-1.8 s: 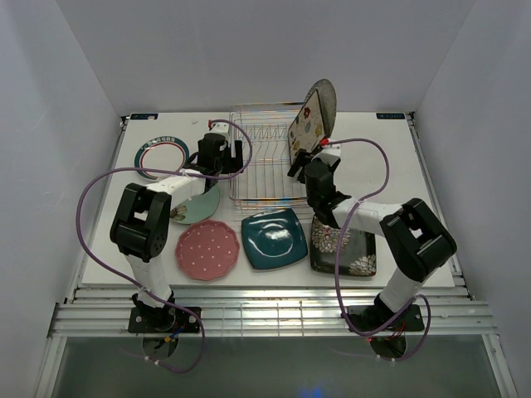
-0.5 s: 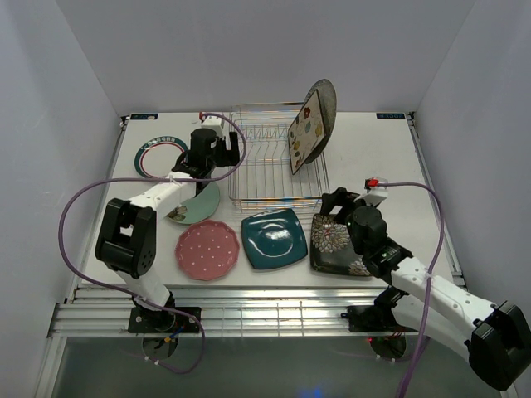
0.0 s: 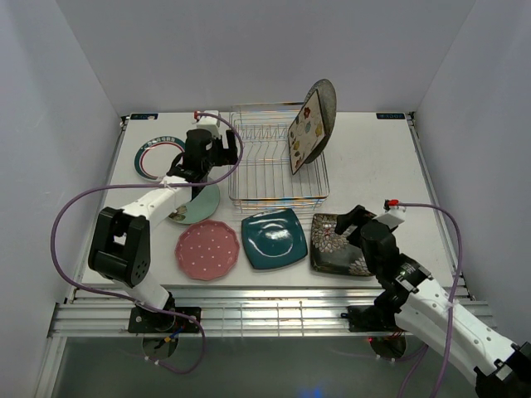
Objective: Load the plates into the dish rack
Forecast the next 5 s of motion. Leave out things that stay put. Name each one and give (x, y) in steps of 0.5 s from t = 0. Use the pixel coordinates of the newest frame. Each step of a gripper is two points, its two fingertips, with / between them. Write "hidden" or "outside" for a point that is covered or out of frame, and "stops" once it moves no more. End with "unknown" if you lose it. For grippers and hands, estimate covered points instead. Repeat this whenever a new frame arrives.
black square floral plate: (343, 245) (343, 245) (343, 245) (343, 245) (343, 245) (343, 245) (343, 245) (344, 245) (346, 245) (351, 243) (360, 240)
robot's right gripper: (339, 216)/(361, 226) (350, 241)/(369, 257) (355, 248)/(375, 264) (340, 252)/(358, 268) (338, 253)/(351, 266) (326, 244)/(344, 249) (295, 247)/(320, 243) (303, 258)/(326, 253) (312, 262)/(326, 259) (324, 262)/(327, 262) (332, 260)/(335, 259)

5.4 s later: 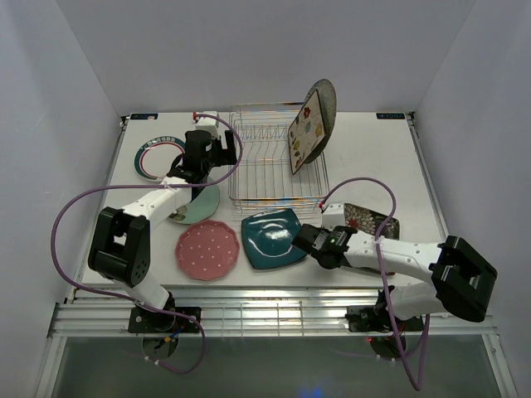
black square floral plate: (367, 238) (373, 221) (367, 212) (364, 211) stops
robot's right gripper: (336, 247)/(338, 247) (340, 227)/(342, 227) (332, 221)/(335, 221) (317, 217)/(332, 217) (326, 218)/(353, 222) (364, 215)/(386, 229) (367, 220)/(387, 238) (361, 228)/(377, 248) (357, 224)/(366, 245) (359, 225)/(363, 240) (365, 233)/(366, 239)

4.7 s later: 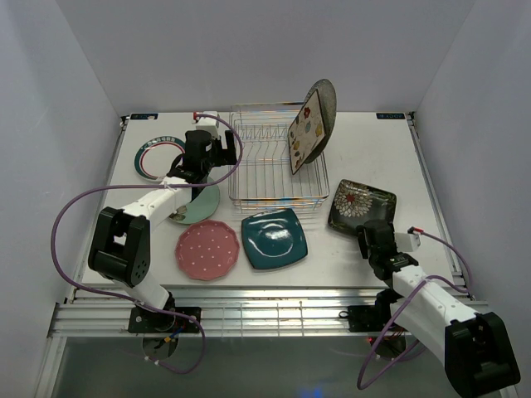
robot's right gripper: (360, 227)/(363, 240) (368, 233)/(369, 239) (382, 235)/(383, 240) (388, 225)/(389, 231) (389, 221)/(391, 231) (378, 225)/(382, 237) (366, 219)/(370, 231) (365, 217)/(368, 228) (365, 221)/(366, 225) (367, 222)/(367, 223) (374, 226)/(374, 227)

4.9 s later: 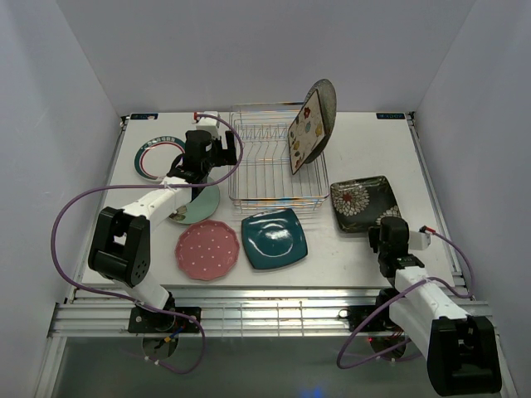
black square floral plate: (366, 204) (372, 205) (380, 205) (383, 200) (387, 189) (392, 173) (393, 164) (386, 153) (378, 141) (353, 133) (323, 123)
robot's right gripper: (372, 225)/(372, 226) (378, 228)/(379, 228) (387, 226)/(387, 227) (390, 220)/(390, 220) (395, 209)/(395, 210) (401, 195)/(401, 196) (403, 185)/(404, 186) (405, 170)/(405, 171) (394, 160)/(395, 161) (373, 149)/(374, 149) (345, 135)/(346, 136)

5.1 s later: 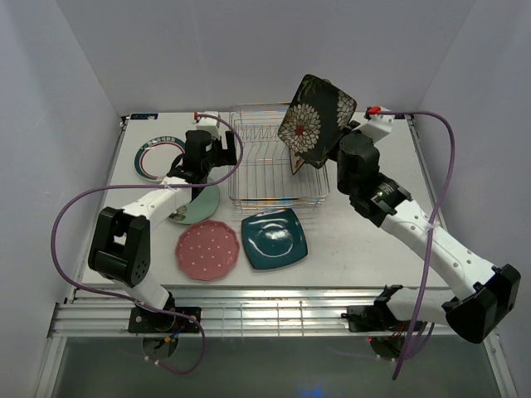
black square floral plate: (317, 121) (306, 115) (303, 116) (300, 116) (302, 113) (301, 112) (296, 112) (294, 108) (291, 105) (292, 111) (292, 116)
robot's right gripper: (340, 132)/(341, 132) (323, 119)/(324, 120) (314, 109)/(315, 109) (307, 104)/(308, 105) (312, 102)/(313, 102) (307, 97)/(308, 97) (303, 98)/(304, 98) (304, 92)/(304, 91) (297, 88)/(298, 88) (300, 94)/(300, 94) (296, 100)/(296, 100)

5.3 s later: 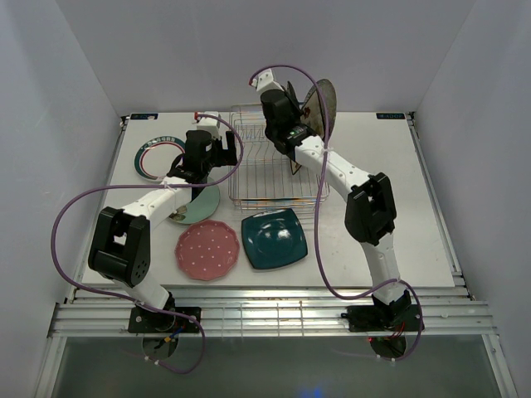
black square floral plate: (292, 120) (290, 127) stops
robot's right gripper: (296, 102)/(296, 101) (293, 109)/(293, 108) (296, 110)/(297, 110) (297, 110)/(302, 108) (295, 108)/(305, 104) (296, 105)/(318, 98) (299, 122)/(327, 115) (310, 147)/(339, 145) (312, 176)/(338, 178) (315, 204)/(338, 209) (310, 219)/(332, 221)

